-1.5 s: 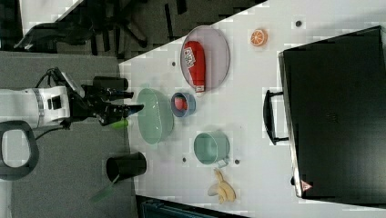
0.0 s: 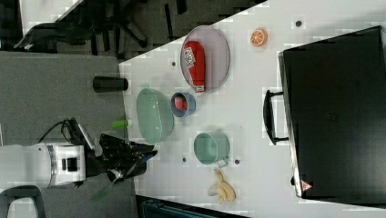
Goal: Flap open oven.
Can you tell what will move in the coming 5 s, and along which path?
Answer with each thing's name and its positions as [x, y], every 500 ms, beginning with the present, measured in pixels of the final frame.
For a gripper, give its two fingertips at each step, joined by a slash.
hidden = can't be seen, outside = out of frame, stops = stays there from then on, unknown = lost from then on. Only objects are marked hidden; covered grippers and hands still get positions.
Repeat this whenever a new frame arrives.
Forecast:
blue oven door with black handle: [280, 117] [280, 117] [280, 117] [280, 117] [280, 117] [280, 117] [279, 116] [277, 116] [275, 115] stops
black robot gripper: [157, 152]/[154, 146] [176, 137]/[170, 133] [224, 129]/[217, 127] [260, 119]/[253, 117] [275, 117]/[269, 115] [285, 118]/[280, 117] [283, 116]/[278, 116] [276, 116]/[272, 116] [269, 118]/[265, 117] [261, 119]/[257, 119] [250, 116]/[246, 116]

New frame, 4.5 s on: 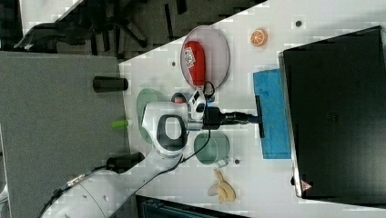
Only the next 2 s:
black robot gripper: [261, 119]/[258, 119] [250, 116]/[246, 116] [240, 113]/[235, 113] [186, 107]/[183, 105] [151, 104]/[148, 99]

